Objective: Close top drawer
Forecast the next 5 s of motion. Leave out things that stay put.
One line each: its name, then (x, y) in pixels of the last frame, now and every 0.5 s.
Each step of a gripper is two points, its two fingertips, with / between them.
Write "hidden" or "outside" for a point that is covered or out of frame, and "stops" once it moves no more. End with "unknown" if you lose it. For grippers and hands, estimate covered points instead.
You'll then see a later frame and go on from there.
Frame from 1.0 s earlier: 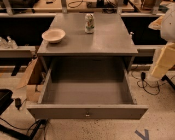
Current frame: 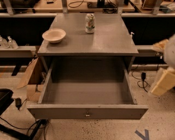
gray top drawer: (87, 85) (87, 85) (87, 85) (87, 85) (87, 85) (87, 85) (87, 83) (88, 80) (88, 77) (88, 72) (88, 69)
robot gripper with yellow fingers: (153, 47)/(152, 94) (148, 74)/(148, 105) (144, 101)/(144, 116) (140, 120)/(141, 124) (138, 122)/(138, 126) (129, 119)/(129, 122) (125, 118)/(126, 120) (122, 109)/(122, 112) (119, 103)/(120, 106) (118, 100)/(118, 103) (113, 94)/(113, 96)

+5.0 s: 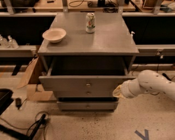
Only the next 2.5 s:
gray top drawer: (88, 69) (88, 67) (88, 65) (88, 63) stops
robot gripper with yellow fingers: (113, 94)/(113, 96) (111, 87)/(112, 89) (110, 80)/(110, 82) (109, 77)/(110, 79) (109, 80)/(109, 82) (111, 81)/(113, 83)

